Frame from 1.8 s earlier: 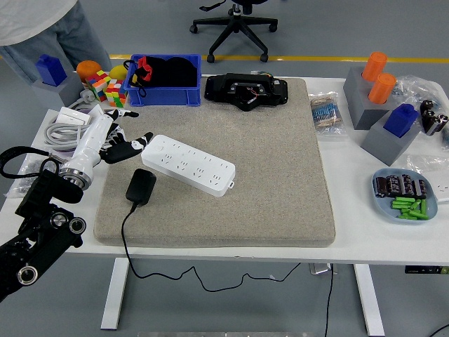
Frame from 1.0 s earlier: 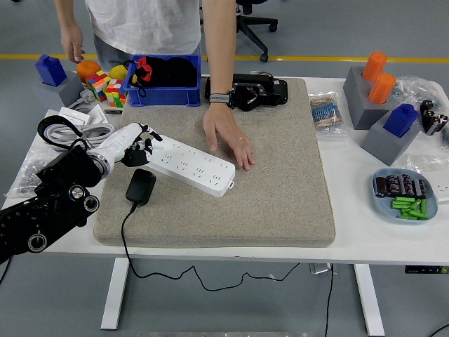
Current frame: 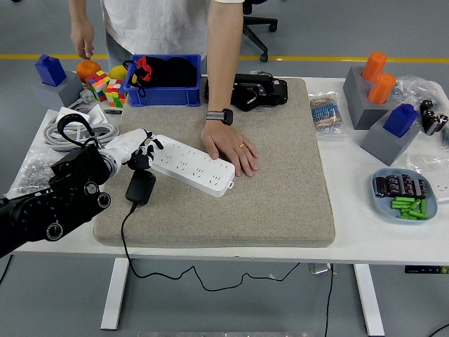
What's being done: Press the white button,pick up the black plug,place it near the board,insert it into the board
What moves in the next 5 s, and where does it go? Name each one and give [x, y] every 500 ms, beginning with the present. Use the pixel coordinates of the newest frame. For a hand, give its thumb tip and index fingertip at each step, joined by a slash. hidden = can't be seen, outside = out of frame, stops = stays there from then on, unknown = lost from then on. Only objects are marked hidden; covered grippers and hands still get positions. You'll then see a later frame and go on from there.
white and black robot hand: [151, 147]/[162, 148] [147, 145]/[159, 147] [149, 147]/[160, 149] [157, 144]/[164, 133] [165, 146]/[163, 123] [165, 168]/[143, 136] [162, 187]/[132, 156] [161, 191]/[128, 159] [161, 194]/[128, 160] [161, 198]/[129, 166] [159, 199]/[130, 169]
human hand on the left: [90, 56]/[88, 60] [96, 57]/[93, 60] [97, 58]/[94, 60] [94, 63]/[82, 66] [92, 68]/[72, 70] stops

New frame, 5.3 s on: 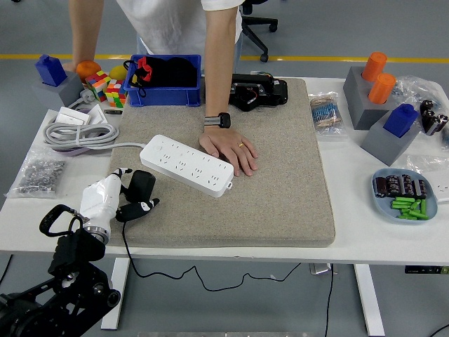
black power adapter plug: [141, 187] [145, 188] [150, 181] [150, 172] [152, 160] [159, 152] [159, 154] [158, 154] [157, 155] stops
white and black robot hand: [159, 200]/[131, 171] [161, 202]/[138, 171] [163, 192]/[143, 171] [161, 183]/[142, 165] [163, 172]/[144, 154] [169, 165]/[151, 146] [170, 166]/[152, 147] [169, 166]/[151, 147] [166, 167]/[149, 149] [165, 168]/[148, 151] [165, 173]/[147, 149]

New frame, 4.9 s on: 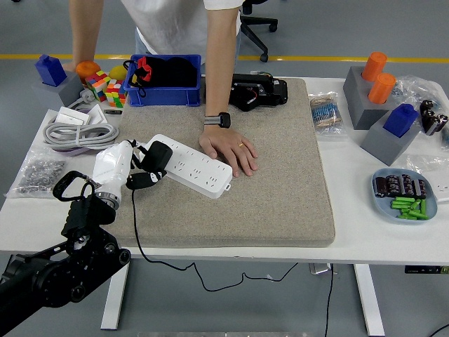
white and black robot hand: [166, 172]/[147, 152] [165, 175]/[144, 137] [177, 164]/[144, 130] [190, 159]/[163, 119] [185, 178]/[164, 141] [186, 181]/[161, 144] [190, 180]/[166, 146] [192, 177]/[169, 145] [192, 176]/[169, 146] [189, 157]/[168, 125] [177, 136]/[152, 103]
human hand on the left: [91, 69]/[69, 72] [91, 69]/[69, 72] [91, 69]/[69, 72] [91, 69]/[69, 72] [91, 69]/[69, 72] [91, 69]/[69, 72] [91, 69]/[69, 72] [91, 69]/[69, 72] [91, 69]/[69, 72] [90, 69]/[69, 72] [62, 59]/[53, 64]
human hand on the right: [214, 157]/[236, 176] [214, 157]/[236, 176] [214, 157]/[236, 176] [214, 157]/[236, 176] [214, 157]/[236, 176] [214, 157]/[236, 176] [214, 157]/[236, 176] [213, 157]/[236, 176] [214, 157]/[236, 176] [213, 152]/[238, 169] [173, 46]/[187, 53]

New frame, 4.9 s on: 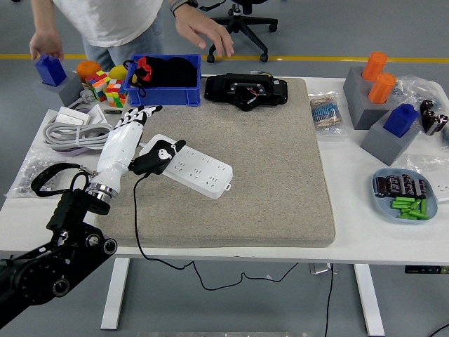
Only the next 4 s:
white and black robot hand: [185, 142]/[161, 107] [144, 113]/[115, 88] [115, 102]/[85, 81] [106, 100]/[78, 82] [101, 100]/[74, 83] [102, 100]/[77, 83] [103, 100]/[79, 84] [105, 101]/[82, 85] [107, 101]/[84, 86]
human hand on the right: [203, 48]/[220, 55] [56, 40]/[52, 44] outside outside outside outside outside outside outside

